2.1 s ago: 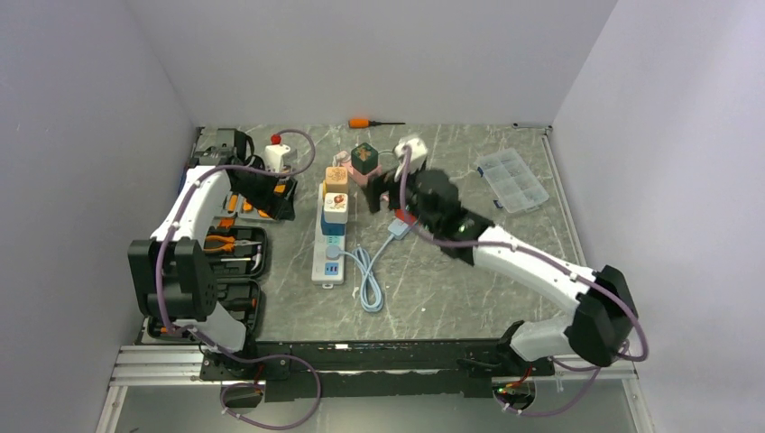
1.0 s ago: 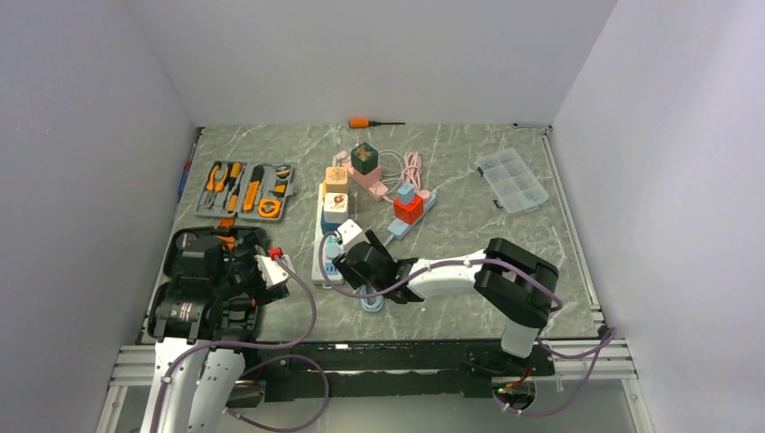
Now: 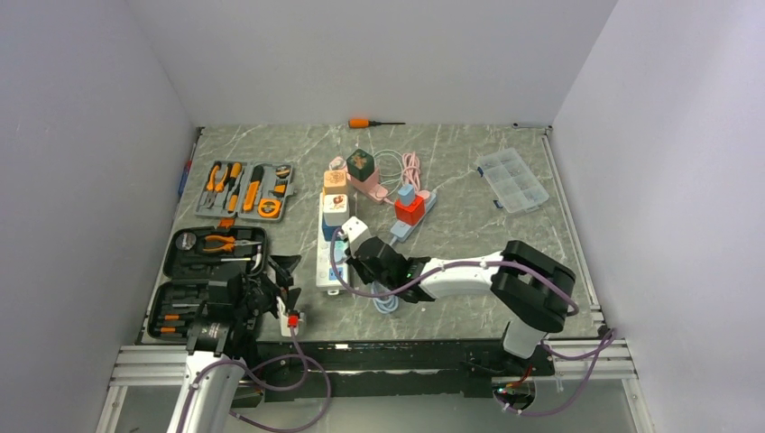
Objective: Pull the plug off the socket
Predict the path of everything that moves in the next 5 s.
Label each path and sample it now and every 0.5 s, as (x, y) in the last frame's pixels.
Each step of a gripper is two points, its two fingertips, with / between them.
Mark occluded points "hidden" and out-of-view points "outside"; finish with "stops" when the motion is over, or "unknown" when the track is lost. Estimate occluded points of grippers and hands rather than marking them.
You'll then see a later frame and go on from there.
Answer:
light blue round plug: (339, 251) (334, 254) (333, 254) (330, 253) (329, 250) (329, 249) (326, 251) hidden hidden hidden (346, 232)
robot's left gripper: (301, 258)/(301, 288) (312, 258)/(309, 281) (318, 265)/(312, 288) (324, 258)/(323, 278) (321, 264)/(320, 272) stops
robot's right gripper: (353, 262)/(355, 261) (349, 261)/(350, 260) (348, 262)/(350, 260) (344, 261)/(346, 260) (338, 267)/(354, 254) (341, 259)/(357, 241) (342, 254)/(351, 243) (339, 249)/(348, 237) (340, 245)/(341, 244) (342, 230)/(343, 229) (358, 238)/(360, 237)

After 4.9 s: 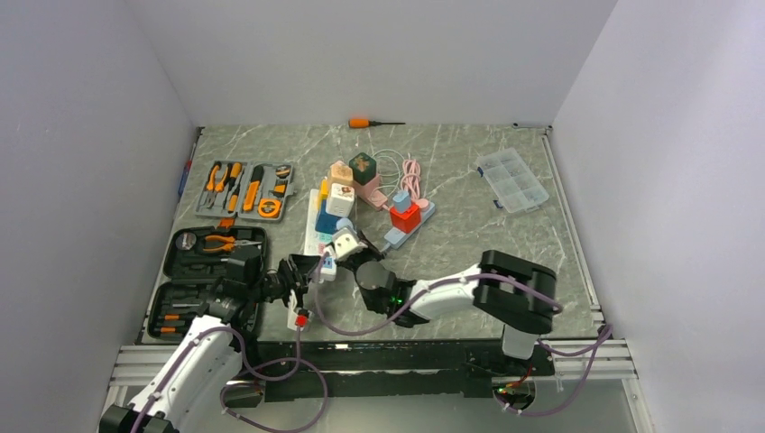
light blue round plug: (344, 226) (359, 279) (360, 297) (360, 298) (360, 298) (360, 298) (360, 298) (360, 298) (357, 298) (356, 297) (365, 295)
light blue power strip: (411, 225) (413, 231) (414, 232) (414, 232) (414, 232) (414, 232) (414, 231) (414, 231) (414, 230) (417, 230) (427, 236)
red cube adapter with blue charger: (405, 214) (409, 221) (410, 222) (410, 222) (410, 222) (410, 222) (410, 222) (410, 222) (407, 221) (405, 222) (413, 233)
pink plug with bundled cord: (412, 182) (405, 188) (404, 189) (404, 189) (404, 189) (404, 189) (404, 189) (404, 189) (403, 189) (405, 190) (413, 198)
robot's left gripper: (320, 260)/(317, 269) (320, 255)/(319, 264) (320, 259)/(318, 268) (318, 267)/(307, 295) (308, 261)/(309, 297) (309, 273)/(314, 300) (325, 245)/(334, 273) (331, 229)/(339, 262) (331, 226)/(339, 261) (328, 233)/(336, 268) (373, 225)/(371, 262)
robot's right gripper: (355, 231)/(356, 231) (381, 291)/(384, 288) (385, 310)/(404, 295) (394, 267)/(416, 260) (404, 253)/(427, 250) (417, 238)/(442, 239) (420, 241)/(447, 245) (406, 253)/(429, 261) (397, 240)/(413, 249) (413, 241)/(420, 245) (428, 250)/(436, 253)

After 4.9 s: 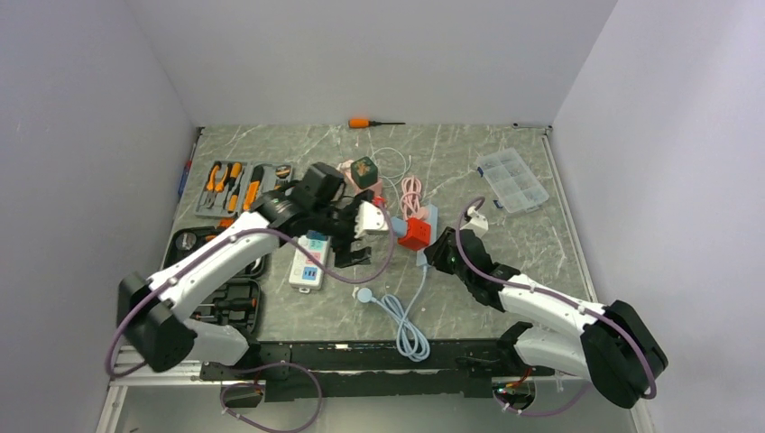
red cube adapter with blue charger: (412, 232) (416, 243) (417, 245) (418, 245) (418, 244) (417, 244) (415, 244) (409, 243) (393, 243) (387, 255) (387, 256)
pink plug with bundled cord: (412, 197) (420, 200) (421, 200) (421, 200) (422, 200) (420, 200) (418, 200) (417, 200) (423, 202) stops
robot's left gripper: (372, 225)/(370, 262) (412, 223)/(404, 256) (424, 232)/(413, 263) (416, 230)/(410, 260) (417, 233)/(414, 255) (414, 232)/(413, 254) (413, 232)/(411, 254) (408, 229)/(408, 250) (385, 215)/(385, 238) (384, 248)/(379, 269) (389, 243)/(385, 264)
robot's right gripper: (428, 250)/(435, 252) (432, 260)/(439, 262) (430, 259)/(438, 261) (430, 259)/(438, 261) (428, 265)/(445, 269) (426, 264)/(446, 270) (416, 259)/(428, 263) (416, 257)/(424, 260) (432, 255)/(440, 257) stops

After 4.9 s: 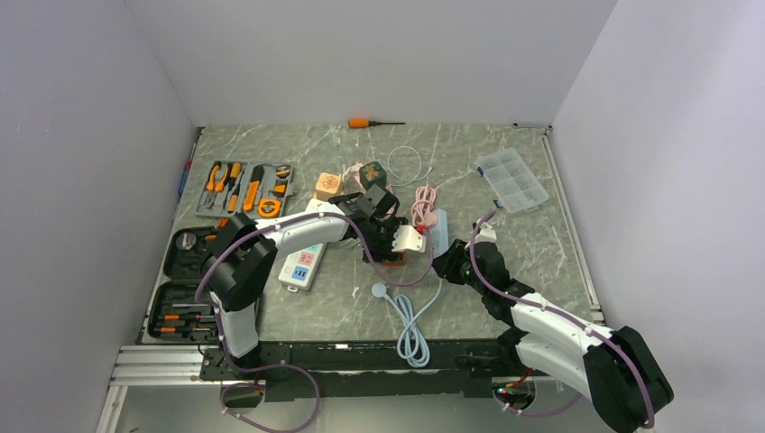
light blue power strip: (440, 238) (440, 238) (440, 237) (436, 233) (428, 227) (424, 221) (426, 218) (422, 215) (418, 219) stops
red cube adapter with blue charger: (388, 254) (378, 265) (373, 270) stops
pink plug with bundled cord: (424, 207) (424, 208) (424, 209) (416, 212) (405, 211) (401, 209) (402, 207) (399, 204) (396, 204) stops
thin white charging cable: (403, 173) (401, 176) (399, 181) (391, 197) (384, 209) (382, 209) (382, 209) (381, 211) (378, 213) stops
robot's left gripper: (389, 242)/(385, 263) (381, 256)/(381, 278) (373, 256)/(387, 281) (405, 186)/(417, 214) (407, 190)/(413, 220) (399, 196)/(406, 224) (406, 201)/(410, 213) (406, 196)/(409, 205) (399, 202)/(401, 211) (399, 202)/(402, 212) (394, 198)/(398, 212)
robot's right gripper: (433, 261)/(440, 263) (433, 261)/(440, 263) (435, 262)/(443, 263) (432, 257)/(440, 258) (424, 245)/(432, 245) (423, 243)/(431, 242) (423, 239)/(431, 239) (405, 232)/(424, 232) (404, 213)/(415, 212) (399, 220)/(413, 218) (399, 218)/(408, 218)

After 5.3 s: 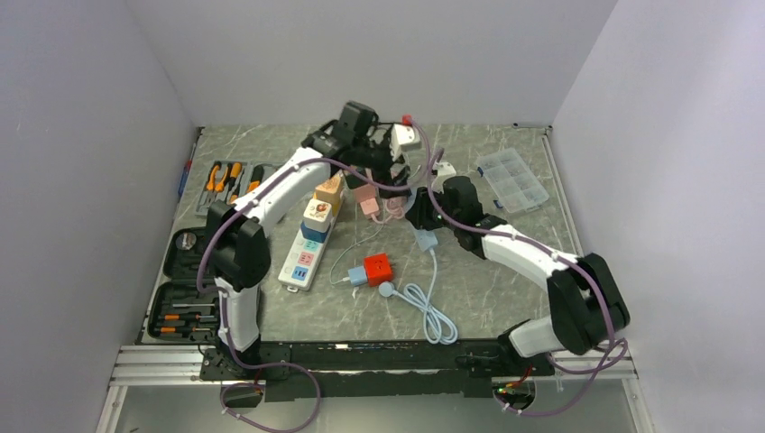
light blue round plug: (386, 289) (387, 287) (389, 289) (390, 287) (392, 287) (394, 285) (395, 284) (396, 284) (396, 283) (399, 279) (403, 261)
light blue power strip: (421, 221) (418, 214) (415, 203) (416, 202) (416, 202) (415, 201) (412, 201) (409, 200) (408, 195) (452, 201) (460, 186)
pink plug with bundled cord: (396, 200) (387, 189) (384, 182) (382, 183) (382, 186) (380, 189) (376, 190) (373, 191) (372, 190) (385, 209) (382, 205)
thin white charging cable: (375, 214) (373, 213) (371, 212) (371, 212) (371, 213) (372, 215) (373, 216) (373, 216) (374, 216) (397, 224) (393, 227)
robot's left gripper: (404, 165)/(410, 194) (390, 155)/(386, 186) (391, 168)/(384, 198) (397, 180)/(390, 203) (393, 193)/(392, 196) (391, 195)/(390, 199) (386, 197)/(384, 201) (383, 195)/(381, 199) (383, 190)/(381, 195) (394, 212)/(391, 216) (394, 209)/(392, 214)
robot's right gripper: (406, 215)/(414, 213) (404, 210)/(411, 207) (398, 198)/(405, 194) (399, 196)/(406, 192) (404, 196)/(411, 192) (401, 197)/(408, 193) (397, 198)/(403, 194) (396, 197)/(402, 193) (395, 192)/(402, 189) (444, 195)/(452, 196) (460, 177)/(468, 179)

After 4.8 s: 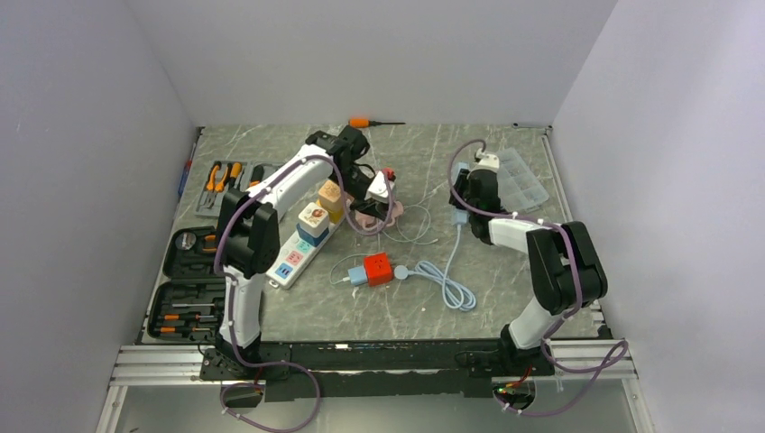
light blue round plug: (402, 273) (405, 234) (404, 234) (406, 233) hidden hidden (406, 233) (406, 233) (406, 233) hidden (404, 238)
light blue power strip: (460, 195) (460, 168) (457, 197) stops
red cube adapter with blue charger: (373, 270) (373, 270) (373, 270) (373, 270) (373, 270) (373, 270) (373, 270) (373, 270) (377, 268) (378, 267) (384, 283)
pink power strip with green cube: (363, 203) (350, 182) (350, 183) (348, 181) (347, 180) (343, 177) (343, 177) (343, 177) (343, 177) (342, 181) (342, 184)
pink plug with bundled cord: (382, 214) (382, 184) (382, 185) (384, 185) (382, 181) (380, 177) (377, 176) (377, 176) (375, 176) (386, 186) (388, 207)
thin white charging cable: (398, 230) (383, 220) (382, 220) (385, 217) (381, 218) (380, 218) (380, 218) (380, 218) (386, 209) (383, 219) (393, 209)
robot's left gripper: (392, 216)/(389, 221) (391, 181)/(391, 186) (387, 183)/(388, 189) (382, 162)/(390, 191) (331, 172)/(345, 204) (295, 240)/(310, 270) (293, 233)/(308, 264) stops
robot's right gripper: (453, 189)/(462, 191) (453, 161)/(462, 163) (444, 193)/(459, 197) (442, 190)/(470, 197) (393, 232)/(422, 224) (366, 244)/(393, 231) (370, 205)/(392, 202) (359, 212)/(370, 212) (367, 188)/(367, 188) (374, 201)/(375, 200) (381, 192)/(382, 191)

